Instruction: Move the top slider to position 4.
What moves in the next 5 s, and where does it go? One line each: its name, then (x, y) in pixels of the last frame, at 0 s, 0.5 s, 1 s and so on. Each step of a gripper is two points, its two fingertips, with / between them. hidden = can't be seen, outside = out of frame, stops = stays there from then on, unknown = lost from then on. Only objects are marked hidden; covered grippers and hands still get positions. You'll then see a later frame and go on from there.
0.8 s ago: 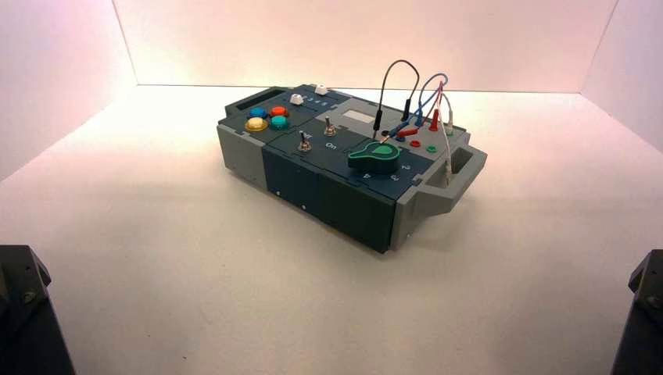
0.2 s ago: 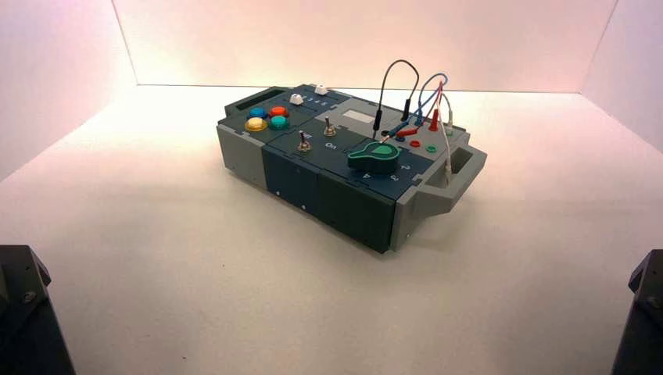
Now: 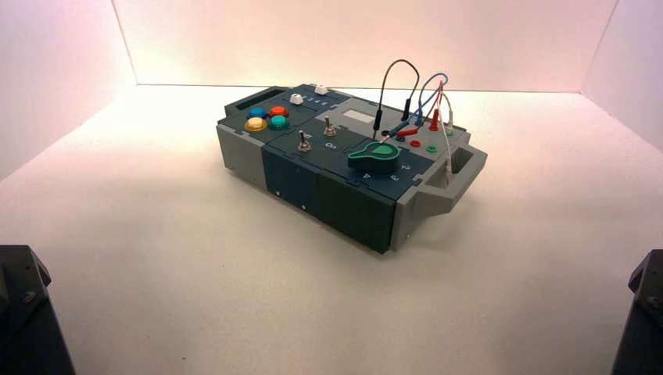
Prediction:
robot's left gripper: outside outside outside outside outside (287, 32)/(287, 32) (300, 56)/(300, 56) (310, 72)/(310, 72) (319, 79)/(319, 79) stops

